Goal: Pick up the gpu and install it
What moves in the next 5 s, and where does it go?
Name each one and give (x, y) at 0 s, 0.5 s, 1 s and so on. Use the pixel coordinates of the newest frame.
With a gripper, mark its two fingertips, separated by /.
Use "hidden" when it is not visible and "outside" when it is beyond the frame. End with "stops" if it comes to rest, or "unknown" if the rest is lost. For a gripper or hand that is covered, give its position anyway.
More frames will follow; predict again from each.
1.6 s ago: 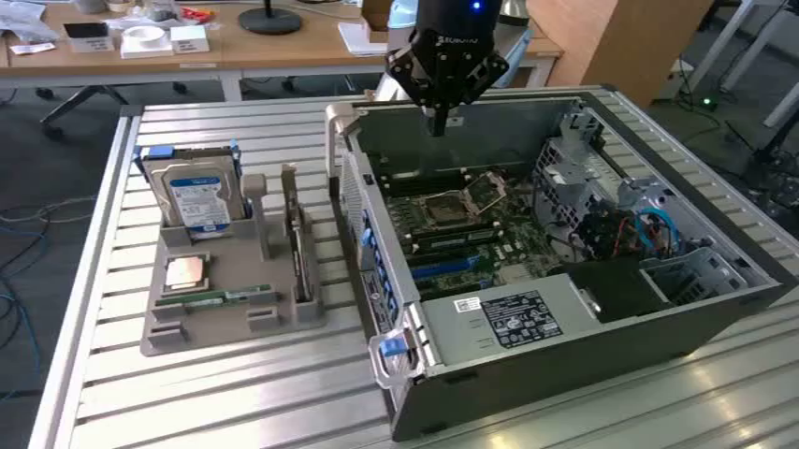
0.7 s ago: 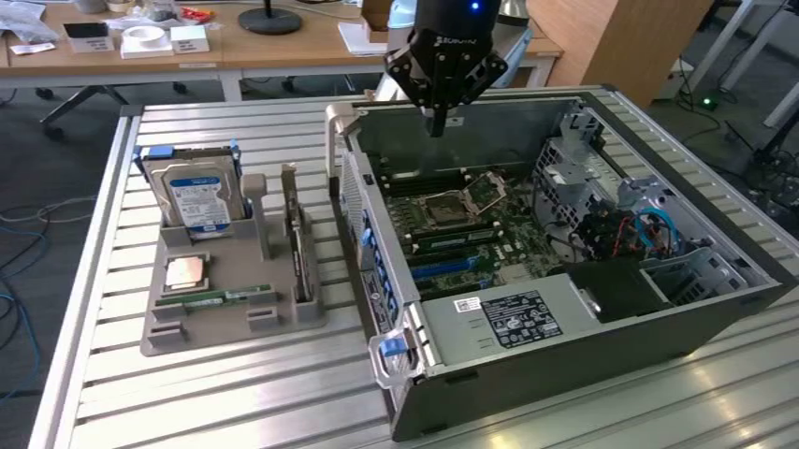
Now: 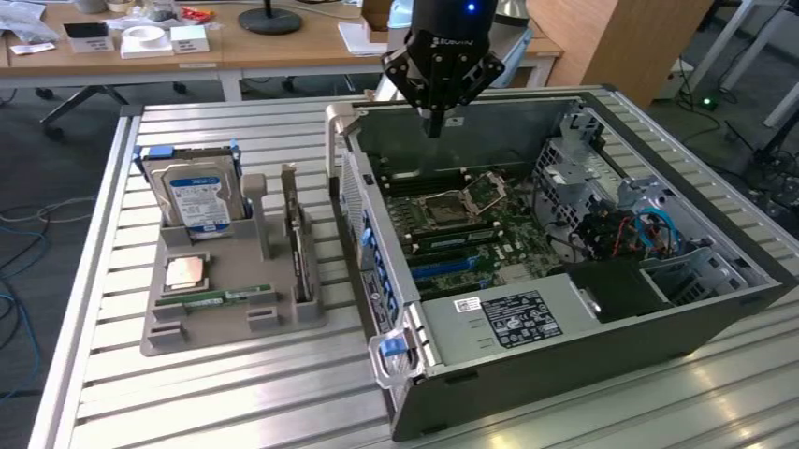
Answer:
gripper: (431, 131)/(430, 131) (428, 132)/(428, 132) (425, 132)/(425, 132) (423, 133)/(422, 133) (420, 133)/(420, 133) (418, 134)/(418, 134) (416, 134)/(415, 134) (413, 134)/(413, 134) (410, 135)/(410, 135) (407, 135)/(406, 135) (400, 136)/(400, 136)

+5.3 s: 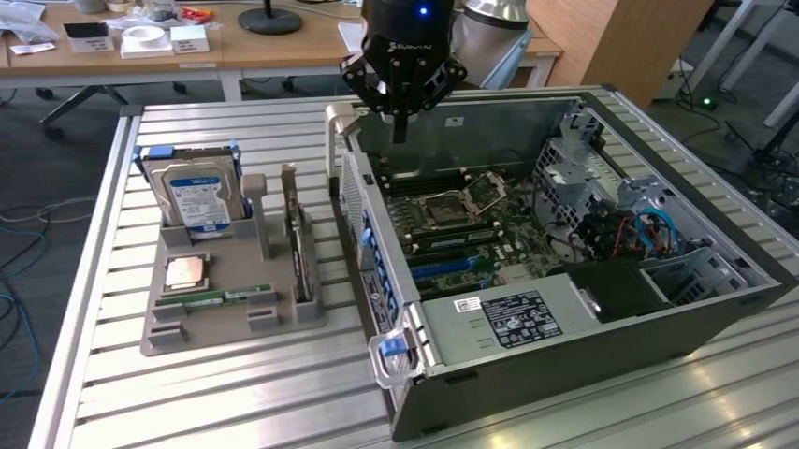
gripper: (396, 137)/(395, 137) (389, 137)/(388, 137) (382, 138)/(382, 138) (376, 139)/(376, 139) (370, 139)/(370, 140) (363, 140)/(363, 140) (357, 141)/(356, 141) (350, 142)/(350, 142) (344, 142)/(343, 142) (339, 143)/(338, 143) (332, 144)/(332, 144)

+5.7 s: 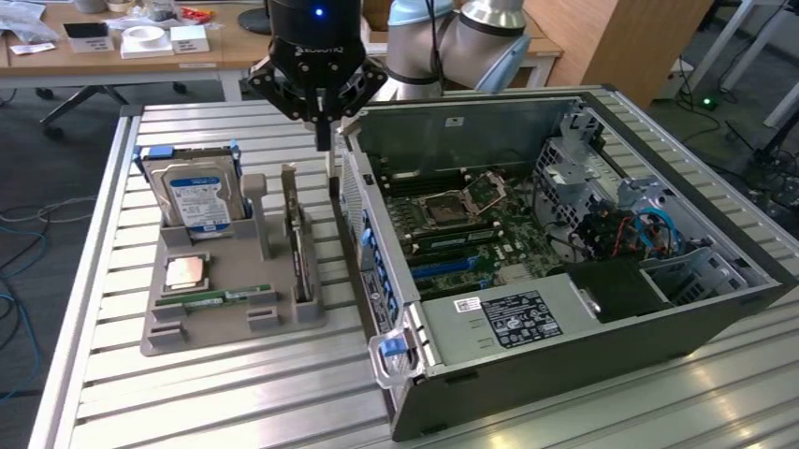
gripper: (323, 145)/(322, 145) (321, 145)/(321, 145) (319, 145)/(319, 145) (315, 146)/(314, 146) (311, 146)/(311, 146) (308, 146)/(308, 146) (305, 147)/(304, 147) (301, 147)/(301, 147) (299, 147)/(298, 147) stops

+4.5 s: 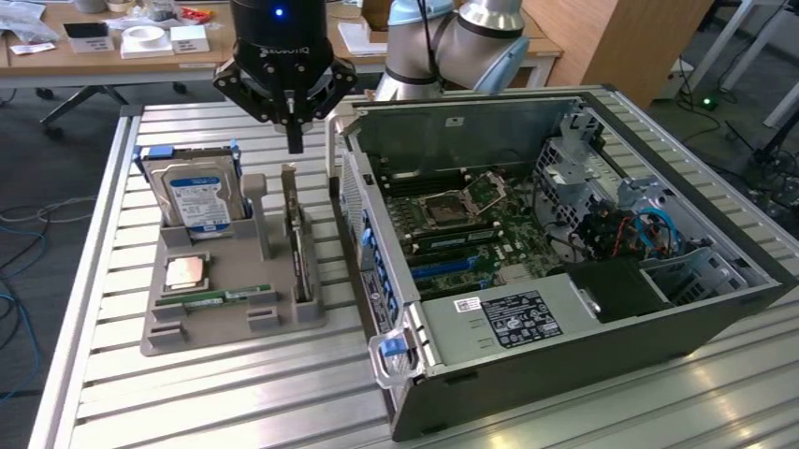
gripper: (296, 147)/(296, 147) (294, 147)/(293, 148) (291, 148)/(290, 148) (288, 148)/(288, 148) (285, 148)/(284, 148) (282, 149)/(282, 149) (280, 149)/(280, 149) stops

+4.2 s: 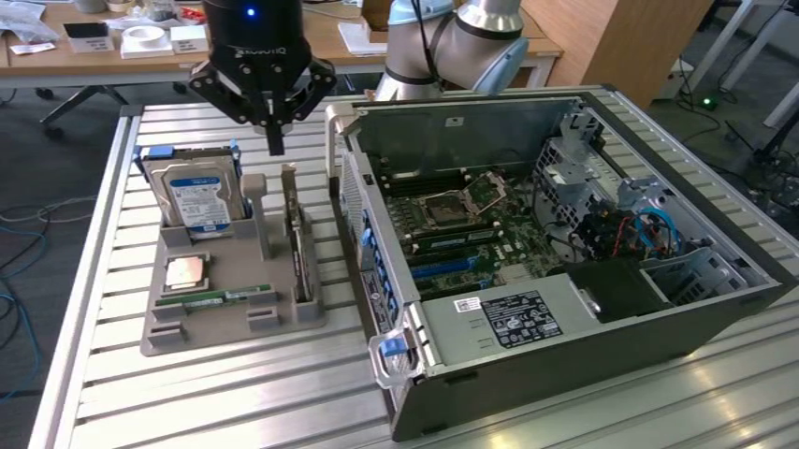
gripper: (278, 149)/(277, 149) (276, 149)/(276, 149) (275, 149)/(274, 149) (272, 150)/(272, 150) (269, 150)/(269, 150) (267, 150)/(266, 150) (264, 150)/(264, 150) stops

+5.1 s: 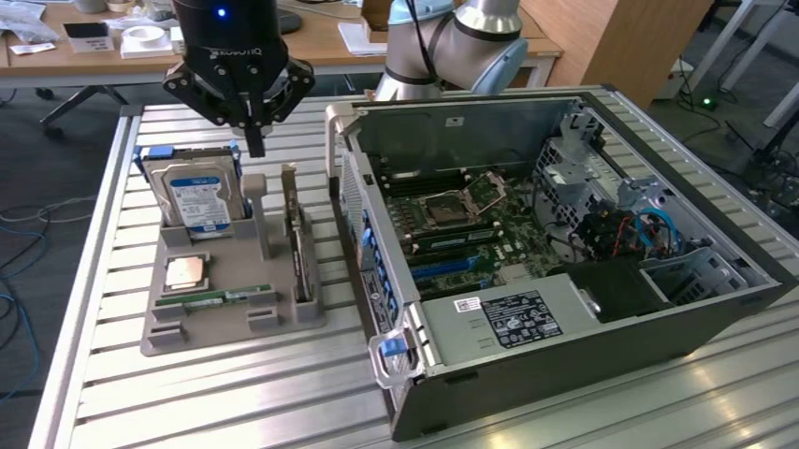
gripper: (258, 151)/(257, 151) (259, 151)/(259, 151) (267, 150)/(266, 150) (275, 149)/(274, 150) (278, 149)/(277, 149) (278, 151)/(278, 151) (279, 155)/(278, 155) stops

